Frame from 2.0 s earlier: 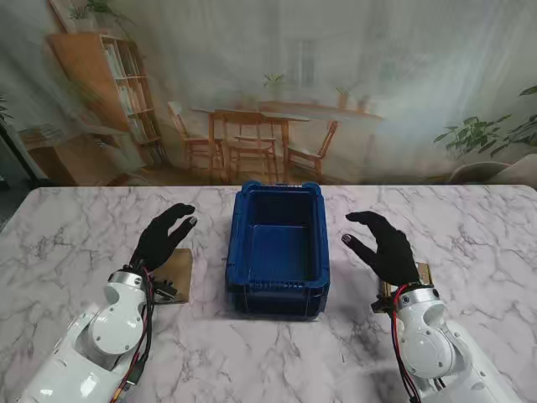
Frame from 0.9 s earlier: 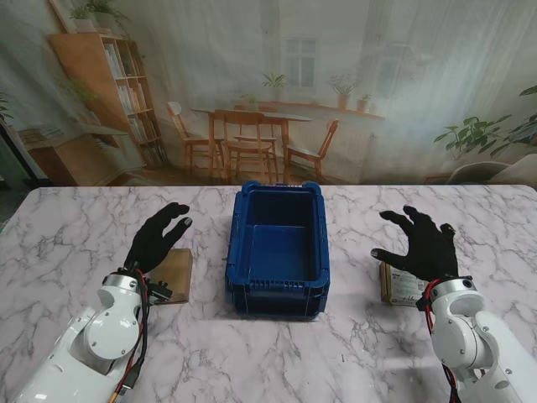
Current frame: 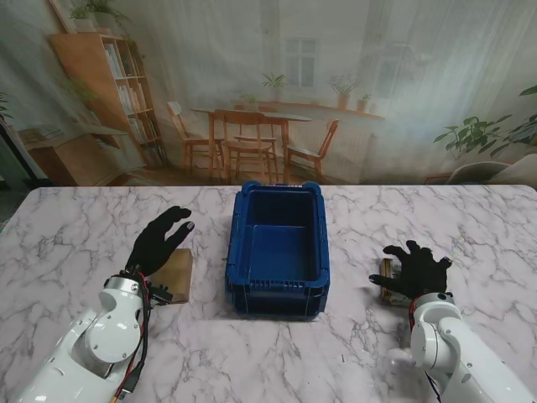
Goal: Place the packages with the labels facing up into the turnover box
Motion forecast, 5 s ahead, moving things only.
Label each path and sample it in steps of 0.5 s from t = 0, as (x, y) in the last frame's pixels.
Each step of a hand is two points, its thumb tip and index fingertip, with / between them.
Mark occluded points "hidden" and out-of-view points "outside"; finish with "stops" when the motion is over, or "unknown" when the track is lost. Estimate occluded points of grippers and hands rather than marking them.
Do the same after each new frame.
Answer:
small cardboard package with white label: (408, 283) (408, 283) (406, 285) (403, 287) (402, 284) (400, 269) (383, 224) (341, 207) (306, 195) (291, 196) (283, 203)
right robot hand: (372, 278)/(385, 250) (369, 282)/(386, 253) (374, 284)/(388, 256) (376, 281)/(387, 257) (374, 277)/(385, 253) (371, 263)/(383, 238) (352, 221)/(364, 194) (310, 202)/(323, 178) (275, 188)/(290, 166) (261, 187)/(277, 168) (252, 194)/(269, 176)

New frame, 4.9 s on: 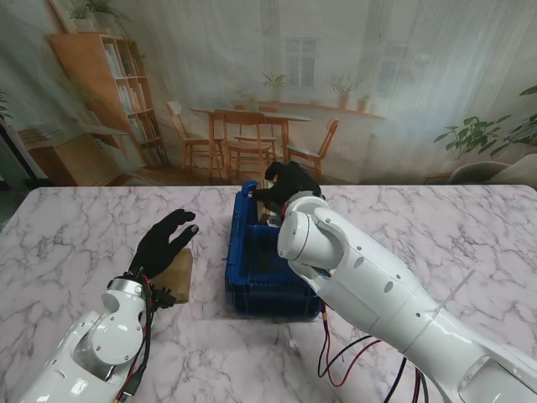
small cardboard package with white label: (282, 202) (285, 205) (284, 238) stops
left robot hand: (196, 228)/(193, 216) (196, 229)/(193, 217) (195, 229)/(193, 217) (195, 229)/(192, 217) (194, 229)/(192, 217) (196, 229)/(194, 217) (198, 230)/(196, 218) (201, 232)/(198, 220) (200, 232)/(195, 219) (198, 227)/(194, 213) (243, 214)/(236, 204)
right robot hand: (252, 194)/(268, 175) (254, 196)/(275, 177) (246, 196)/(272, 170) (245, 186)/(269, 154) (290, 186)/(310, 148) (336, 206)/(358, 173) (348, 225)/(371, 196) (348, 237)/(369, 211) stops

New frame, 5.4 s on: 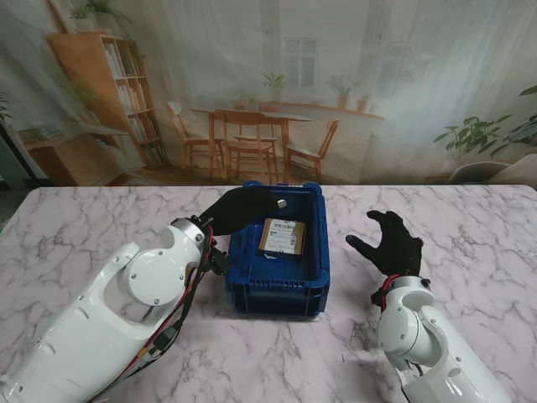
left robot hand: (284, 203)/(274, 197) (304, 227)/(295, 230) (309, 241)/(300, 246) (310, 249)/(300, 252) (312, 251)/(305, 249) (314, 251)/(309, 245) (314, 253)/(306, 248) (316, 250)/(307, 245) (307, 240)/(299, 233) (294, 228)/(288, 219) (282, 216)/(278, 206)

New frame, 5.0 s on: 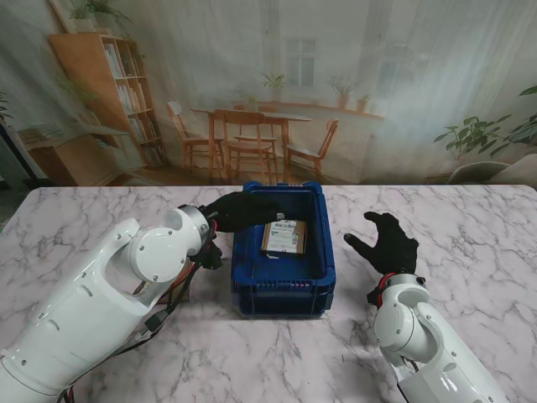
long brown cardboard package: (171, 276) (171, 276) (171, 276) (171, 276) (171, 276) (171, 276) (168, 278) (162, 280) (154, 268) (159, 235) (187, 198)
left robot hand: (282, 216)/(278, 206) (214, 198)/(214, 183) (182, 224)/(178, 201) (191, 252)/(185, 222) (200, 263)/(194, 231) (200, 270)/(194, 237) (194, 276)/(191, 245) (186, 275)/(187, 250) (178, 260)/(178, 239) (183, 226)/(183, 203) (211, 188)/(210, 162)
right robot hand: (347, 237)/(367, 216) (346, 237)/(366, 216) (345, 238)/(365, 216) (345, 238)/(365, 217) (345, 238)/(365, 217) (344, 238)/(364, 217) (344, 238)/(363, 217) (343, 238)/(363, 217) (343, 238)/(363, 217) (344, 235)/(365, 213) (344, 232)/(363, 205)

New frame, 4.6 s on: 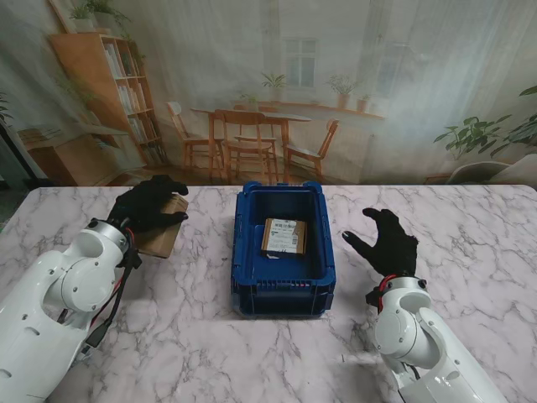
long brown cardboard package: (161, 225) (196, 189) (241, 185) (265, 191) (276, 197) (282, 203) (286, 208) (290, 207) (297, 207) (302, 211) (305, 214)
left robot hand: (185, 216)/(185, 191) (220, 179)/(219, 151) (265, 175)/(265, 145) (291, 179)/(290, 151) (302, 184)/(301, 156) (308, 190)/(308, 162) (314, 194)/(314, 166) (316, 193)/(317, 165) (314, 196)/(317, 164) (314, 200)/(317, 167) (314, 202)/(318, 171)
right robot hand: (345, 234)/(365, 212) (343, 232)/(362, 202) (322, 223)/(335, 194) (301, 223)/(310, 190) (290, 221)/(301, 192) (287, 221)/(302, 197) (284, 226)/(304, 202) (286, 228)/(308, 202) (294, 230)/(314, 198) (300, 232)/(318, 202) (302, 232)/(319, 202)

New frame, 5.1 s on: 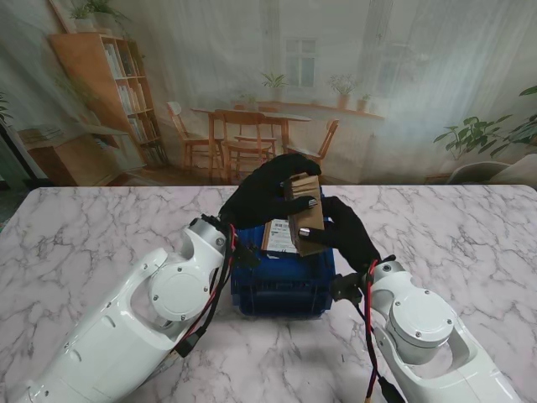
long brown cardboard package: (305, 214) (308, 218) (309, 219) (308, 227) (298, 224) (294, 225) (292, 226) (291, 228) stops
left robot hand: (315, 202)/(318, 171) (316, 205)/(321, 174) (301, 208)/(304, 175) (279, 215)/(283, 181) (279, 242)/(288, 186) (285, 248)/(293, 189) (285, 251)/(296, 192) (283, 252)/(294, 194) (283, 253)/(295, 196) stops
right robot hand: (302, 232)/(319, 202) (304, 232)/(321, 203) (306, 234)/(322, 204) (305, 254)/(324, 204) (300, 252)/(306, 198) (295, 251)/(298, 198) (290, 251)/(294, 199) (287, 252)/(291, 200) (286, 253)/(290, 202) (288, 254)/(290, 206) (291, 254)/(290, 206)

